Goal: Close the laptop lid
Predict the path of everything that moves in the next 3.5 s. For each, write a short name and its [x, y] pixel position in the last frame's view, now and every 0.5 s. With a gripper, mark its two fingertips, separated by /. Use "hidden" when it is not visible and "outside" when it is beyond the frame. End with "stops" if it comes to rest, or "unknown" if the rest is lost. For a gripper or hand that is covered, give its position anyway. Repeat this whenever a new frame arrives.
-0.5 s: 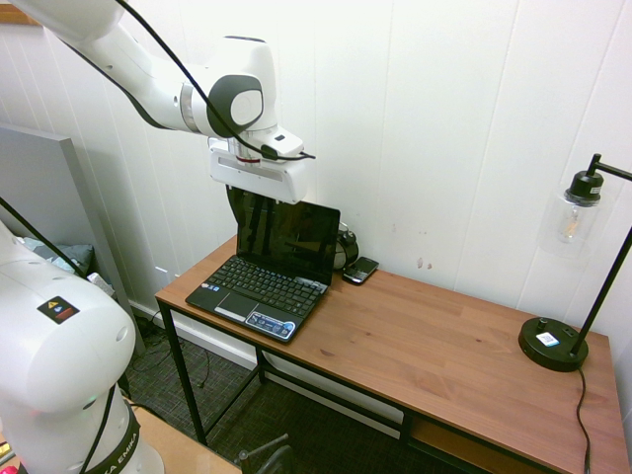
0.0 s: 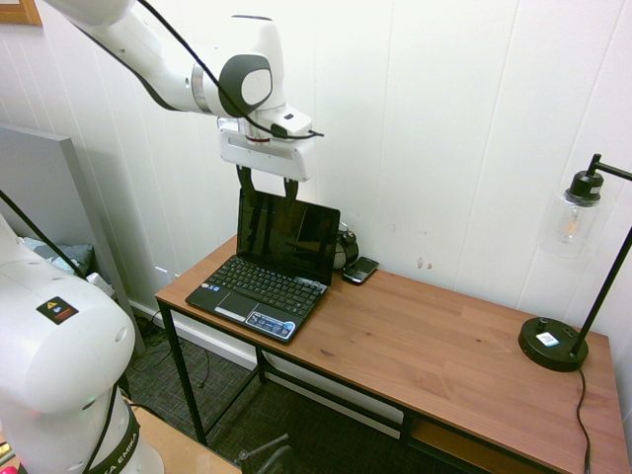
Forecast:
black laptop: [270, 267] [270, 267] [270, 267] [270, 267] [270, 267] [268, 268] [265, 270] [258, 292]
robot gripper: [253, 204]/[289, 212] [264, 197]/[295, 204] [275, 190]/[301, 197] [282, 193]/[300, 198] [284, 203]/[292, 205] [284, 214]/[286, 215] [280, 227]/[283, 228] [268, 272]/[271, 273]

